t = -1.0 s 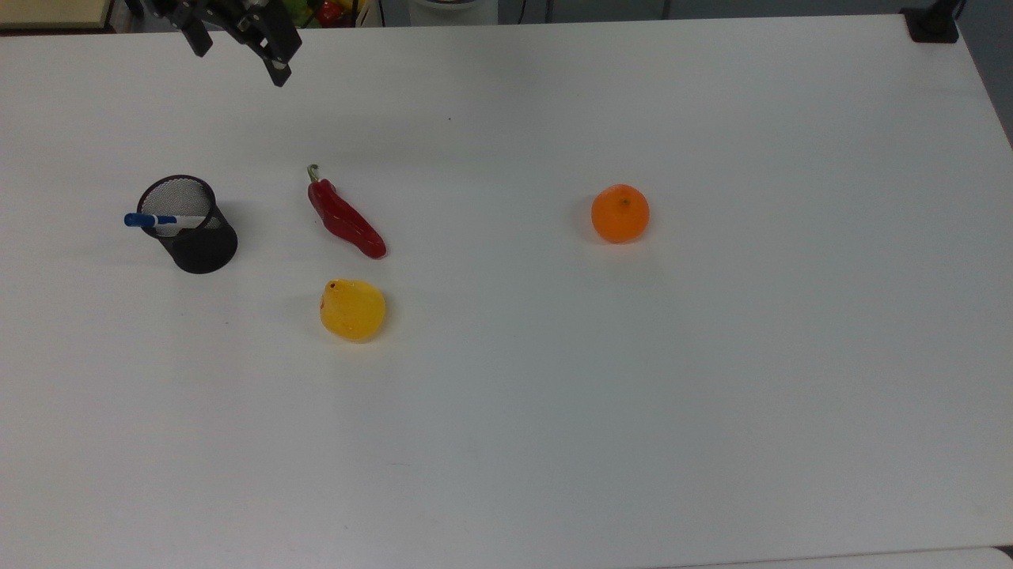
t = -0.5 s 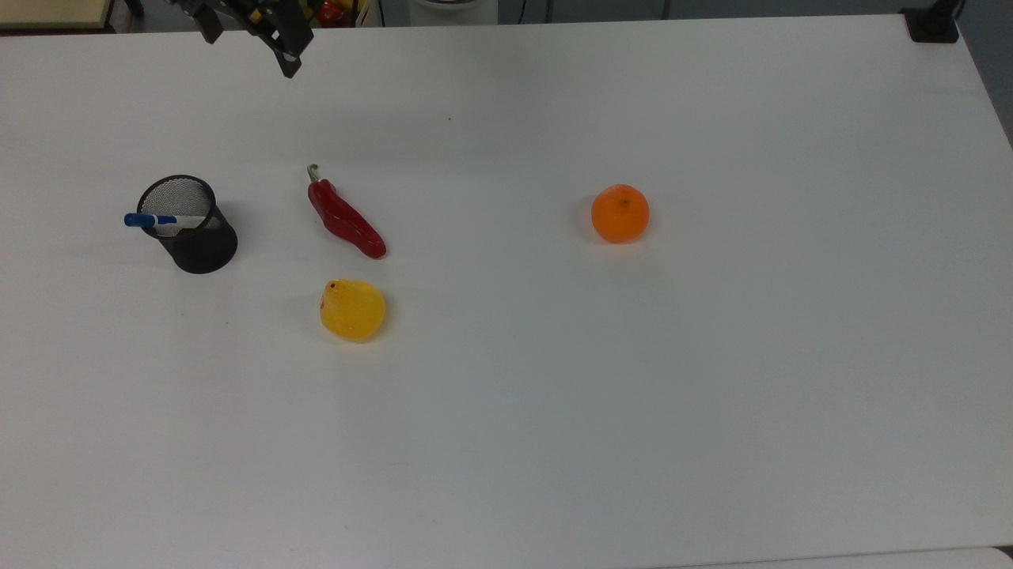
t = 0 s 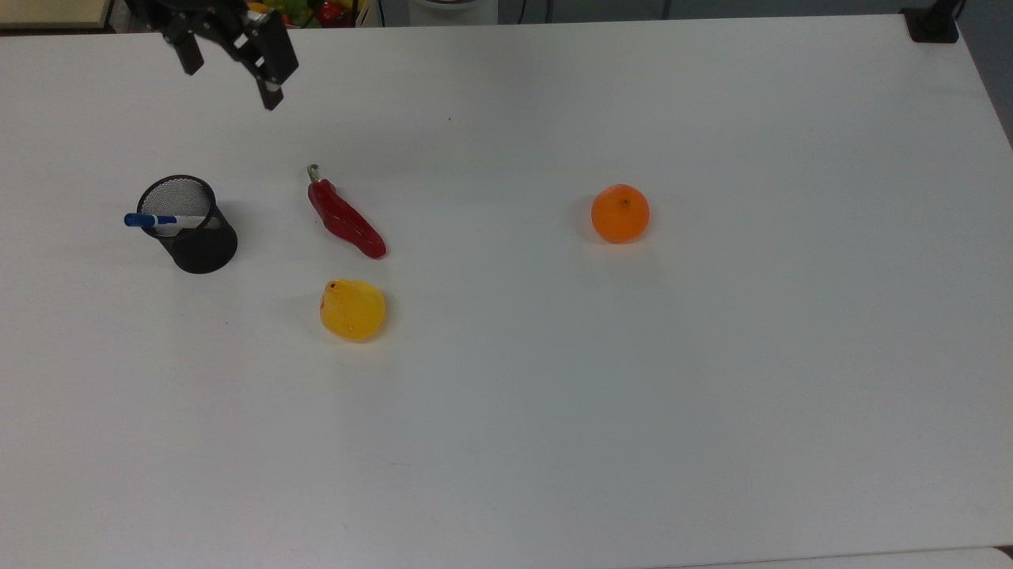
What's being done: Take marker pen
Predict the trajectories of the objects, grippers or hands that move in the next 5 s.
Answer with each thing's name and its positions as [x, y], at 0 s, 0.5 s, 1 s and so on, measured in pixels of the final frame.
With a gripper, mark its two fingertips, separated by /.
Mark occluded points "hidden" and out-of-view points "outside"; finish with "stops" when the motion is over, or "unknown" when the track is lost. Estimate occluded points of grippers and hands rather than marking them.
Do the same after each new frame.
blue and white marker pen: [171, 221] [171, 221] [171, 221] [171, 221] [171, 221] [152, 211] [119, 170] [275, 162] [341, 156] [414, 167] [444, 179]
gripper: [197, 74]/[269, 105] [156, 139]/[220, 174] [103, 197]/[160, 236] [103, 207]/[150, 239] [123, 220]/[148, 238] [115, 219]/[125, 226] [58, 163]/[69, 170] [240, 169]/[253, 174] [328, 168]/[342, 172] [412, 192]/[425, 193] [436, 208]/[448, 208]

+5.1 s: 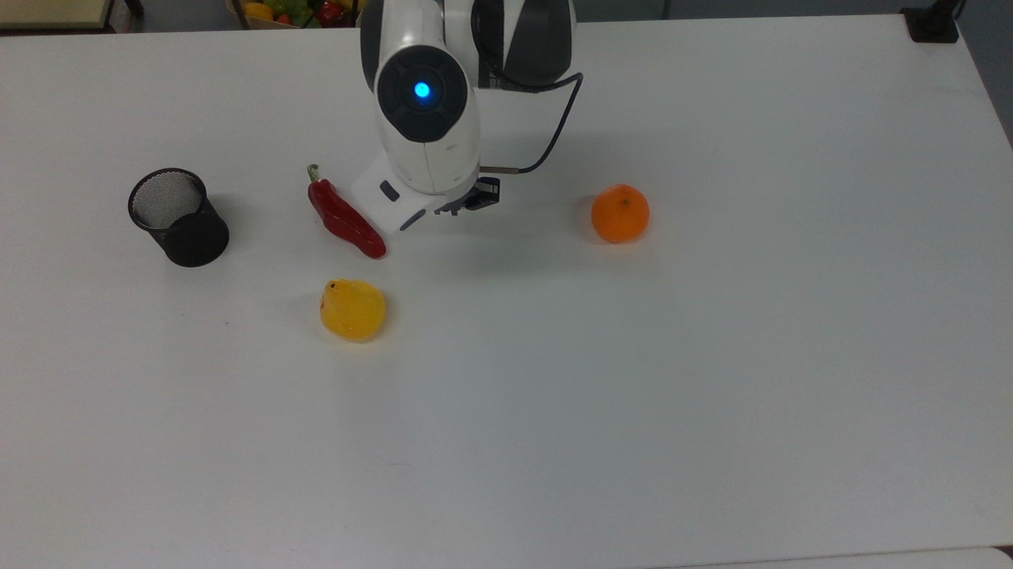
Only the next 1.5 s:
blue and white marker pen: [448, 182] [453, 194] [454, 202] [454, 202]
gripper: [440, 209]/[452, 210] [442, 217]/[455, 218] [424, 220]/[475, 222] [405, 212]/[475, 217]

